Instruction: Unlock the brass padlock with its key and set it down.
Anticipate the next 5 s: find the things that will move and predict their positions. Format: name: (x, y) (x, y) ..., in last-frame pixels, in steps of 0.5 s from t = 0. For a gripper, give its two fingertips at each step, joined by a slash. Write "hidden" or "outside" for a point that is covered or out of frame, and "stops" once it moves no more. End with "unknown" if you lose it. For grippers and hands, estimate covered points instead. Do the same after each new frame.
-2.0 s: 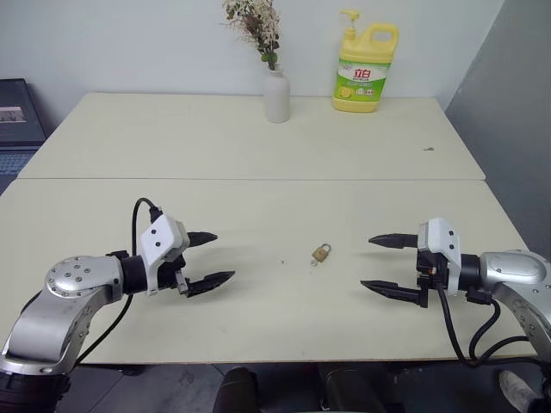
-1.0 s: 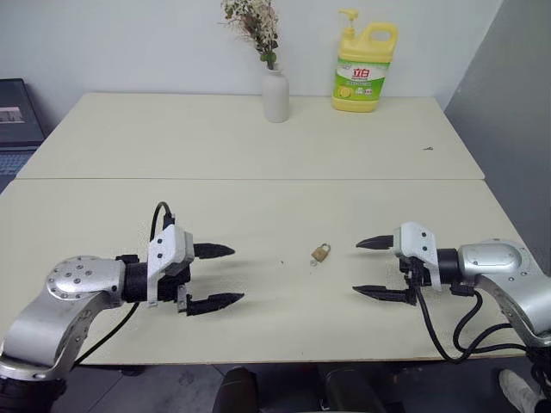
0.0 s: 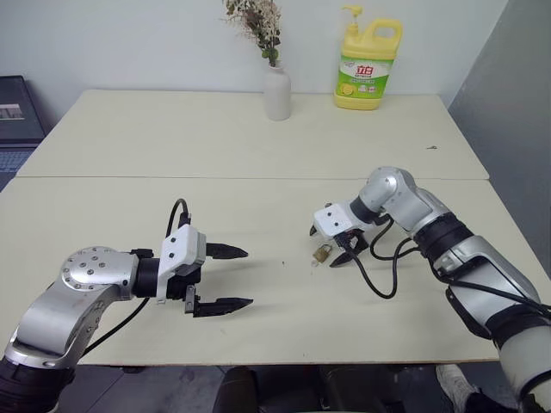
brass padlock: (321, 253) (321, 253) (319, 256) (328, 251) (324, 247) (324, 241) (331, 213) (320, 197) (317, 196) stops
small silver key: (314, 262) (314, 262) (311, 262) (318, 253) (314, 247) (312, 240) (319, 212) (307, 198) (303, 197) stops
left gripper: (249, 255)/(253, 300) (249, 255)/(253, 301) (248, 255)/(252, 300) (244, 249)/(251, 291) (248, 242)/(255, 283) (251, 227)/(262, 263) (261, 213)/(272, 250) (282, 192)/(296, 225) (291, 193)/(302, 215) (300, 196)/(304, 204) (305, 197)/(307, 202)
right gripper: (310, 235)/(330, 266) (310, 246)/(325, 266) (313, 253)/(320, 263) (324, 246)/(326, 258) (321, 242)/(320, 253) (319, 234)/(318, 246) (328, 206)/(325, 220) (317, 188)/(314, 205) (314, 187)/(311, 204) stops

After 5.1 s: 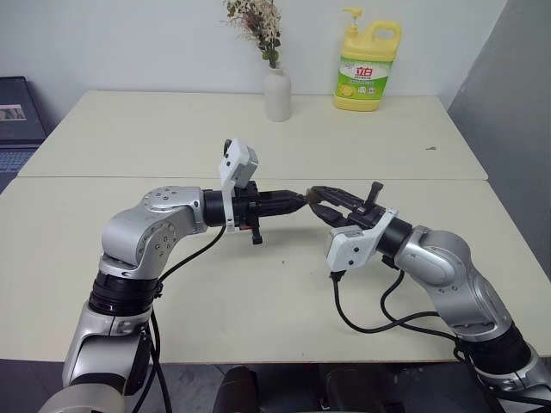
brass padlock: (316, 197) (314, 201) (314, 202) (312, 202) (312, 202) (313, 204) stops
small silver key: (302, 198) (300, 202) (300, 203) (298, 203) (298, 203) (299, 205) stops
left gripper: (306, 197)/(307, 201) (304, 196)/(309, 206) (306, 200)/(308, 205) (302, 200)/(305, 208) (297, 200)/(303, 213) (300, 202)/(303, 208) (302, 204)/(303, 206) (299, 208)/(300, 210) (299, 207)/(300, 210) (296, 206)/(298, 214) (292, 204)/(297, 218)
right gripper: (312, 188)/(310, 205) (309, 193)/(308, 210) (308, 194)/(307, 211) (307, 194)/(306, 211) (307, 195)/(306, 211) (308, 196)/(306, 212) (309, 197)/(307, 213) stops

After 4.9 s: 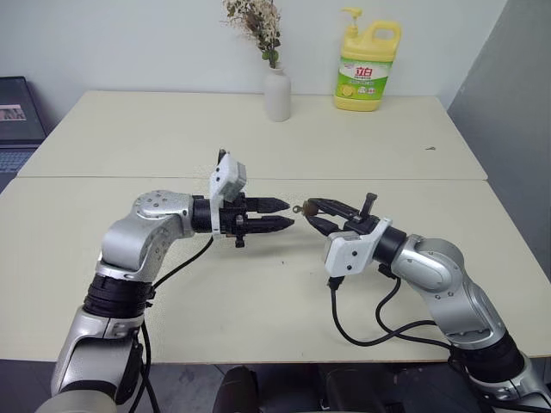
brass padlock: (313, 208) (313, 208) (313, 208) (313, 208) (313, 208) (312, 207) (306, 203) (304, 199) (306, 202) (305, 206) (305, 218)
left gripper: (290, 206)/(294, 221) (297, 200)/(304, 213) (298, 198)/(307, 218) (301, 197)/(311, 216) (308, 203)/(315, 212) (307, 204)/(312, 211) (300, 201)/(304, 207) (298, 197)/(302, 204) (301, 200)/(304, 207) (300, 205)/(303, 212) (299, 213)/(303, 221)
right gripper: (308, 200)/(306, 217) (308, 200)/(306, 217) (308, 200)/(306, 217) (308, 200)/(307, 217) (308, 200)/(307, 217) (321, 199)/(317, 223) (335, 198)/(328, 225) (321, 199)/(319, 210) (314, 200)/(315, 204) (313, 205)/(313, 209) (312, 218)/(312, 220)

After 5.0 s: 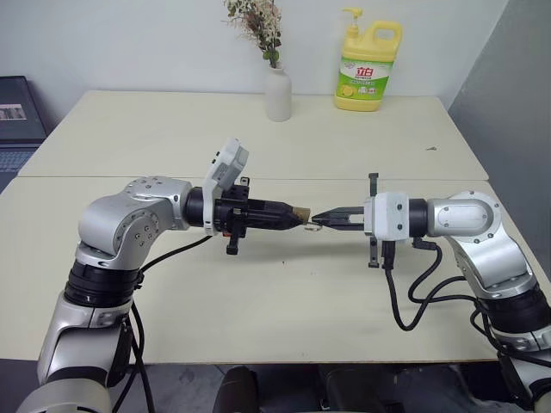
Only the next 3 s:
brass padlock: (305, 218) (305, 216) (286, 241) (279, 251) (273, 252) stops
left gripper: (299, 213)/(303, 221) (298, 210)/(302, 217) (282, 236)/(285, 241) (275, 246)/(282, 254) (258, 240)/(271, 257) (234, 232)/(247, 263) (226, 232)/(235, 274)
right gripper: (312, 218)/(312, 220) (315, 234)/(315, 237) (332, 249)/(332, 251) (327, 250)/(328, 253) (324, 253)/(325, 255) (327, 245)/(327, 266) (331, 230)/(329, 280)

